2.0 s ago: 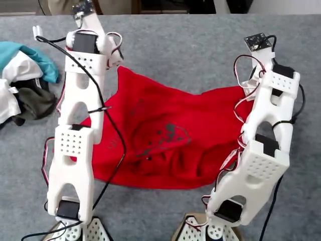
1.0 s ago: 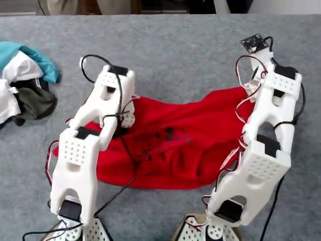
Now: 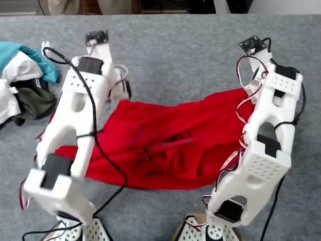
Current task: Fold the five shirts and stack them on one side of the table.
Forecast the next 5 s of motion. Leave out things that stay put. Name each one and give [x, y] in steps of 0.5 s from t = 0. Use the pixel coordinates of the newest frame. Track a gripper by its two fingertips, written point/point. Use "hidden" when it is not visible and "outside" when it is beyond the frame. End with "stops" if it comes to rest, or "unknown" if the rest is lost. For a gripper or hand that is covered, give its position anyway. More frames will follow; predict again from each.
red t-shirt: [168, 141] [168, 141] [168, 141] [168, 141] [168, 141] [168, 141] [168, 141] [168, 141] [166, 114] [183, 76] [193, 82]
left gripper: [108, 101]/[128, 99] [116, 104]/[129, 102] [121, 105]/[131, 103] [122, 104]/[135, 100] [123, 103]/[140, 98] [123, 102]/[140, 97] [123, 102]/[139, 97] [123, 101]/[127, 100] [104, 63]/[108, 62] outside outside
right gripper: [256, 102]/[259, 100] [255, 103]/[259, 101] [255, 103]/[259, 101] [255, 103]/[259, 101] [255, 103]/[259, 101] [255, 103]/[259, 101] [255, 103]/[259, 101] [255, 103]/[259, 101] [263, 60]/[268, 58] [300, 22]/[305, 20] outside

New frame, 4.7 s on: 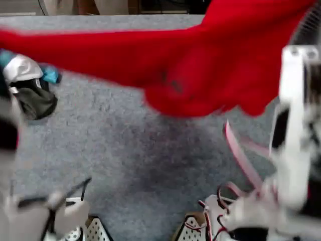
red t-shirt: [190, 60] [195, 96] [200, 132] [205, 168] [178, 129] [156, 98] [155, 99] [154, 101] [153, 105] [153, 113] [153, 118]
left gripper: outside outside outside [0, 162]/[4, 160] [28, 95]/[33, 94] [53, 43]/[57, 42] [59, 52]/[64, 51] [66, 61]/[70, 60] [73, 73]/[77, 72] [78, 91]/[82, 91] [78, 109]/[82, 108]
right gripper: [314, 7]/[319, 5] outside outside outside outside [227, 17]/[233, 15] [224, 25]/[229, 23] [220, 34]/[224, 32] [215, 47]/[219, 45] [211, 68]/[215, 66] [210, 90]/[214, 87]

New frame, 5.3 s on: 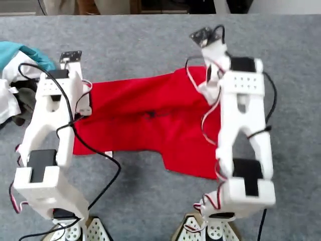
red t-shirt: [153, 119] [153, 122] [152, 124] stops
left gripper: [79, 117]/[83, 117] [77, 128]/[82, 127] [74, 134]/[78, 133] [74, 139]/[80, 139] [73, 142]/[81, 142] [68, 138]/[78, 136] [63, 134]/[74, 131] [68, 109]/[81, 106] [80, 111]/[86, 110] [81, 108]/[86, 107] [83, 108]/[89, 107]
right gripper: [212, 102]/[216, 99] [218, 136]/[222, 133] [217, 152]/[221, 149] [217, 156]/[222, 152] [218, 157]/[223, 152] [220, 156]/[229, 149] [223, 155]/[235, 146] [212, 123]/[224, 116] [206, 101]/[211, 99] [212, 105]/[217, 102] [191, 132]/[196, 129]

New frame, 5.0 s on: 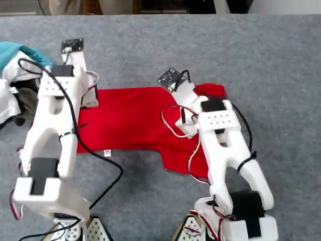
left gripper: [83, 108]/[89, 107] [81, 128]/[86, 127] [81, 130]/[86, 129] [81, 130]/[86, 129] [82, 131]/[87, 131] [79, 134]/[84, 133] [73, 135]/[78, 134] [73, 135]/[78, 134] [73, 135]/[78, 134] [73, 135]/[78, 134] [72, 126]/[77, 125]
right gripper: [191, 132]/[196, 129] [186, 139]/[190, 136] [186, 165]/[192, 159] [191, 156]/[199, 147] [186, 171]/[194, 159] [185, 173]/[193, 159] [181, 169]/[189, 155] [175, 171]/[181, 159] [176, 171]/[181, 161] [176, 169]/[179, 163] [192, 146]/[195, 142]

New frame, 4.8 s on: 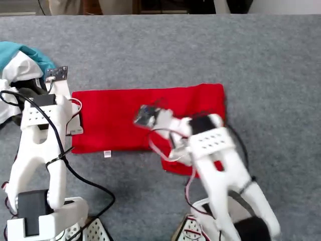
left gripper: [68, 134]/[73, 133] [78, 114]/[83, 113] [83, 111]/[88, 110] [74, 119]/[79, 118] [64, 126]/[70, 125] [64, 145]/[69, 144] stops
right gripper: [187, 162]/[190, 157] [199, 124]/[203, 119] [211, 97]/[214, 94] [210, 110]/[215, 104] [210, 123]/[215, 115] [202, 173]/[206, 158] [198, 184]/[200, 167] [200, 169]/[202, 159] [201, 151]/[202, 146] [198, 122]/[198, 117] [197, 114]/[198, 106]

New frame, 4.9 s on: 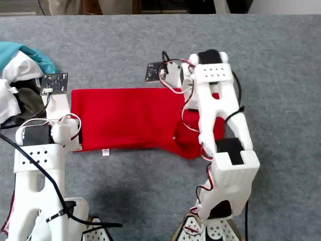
right gripper: [197, 107]/[198, 100] [198, 141]/[199, 129] [198, 170]/[198, 153] [191, 180]/[190, 162] [190, 176]/[189, 161] [190, 173]/[189, 168] [189, 144]/[189, 139] [195, 111]/[195, 107] [190, 101]/[190, 95] [190, 107]/[191, 100] [192, 117]/[194, 108]

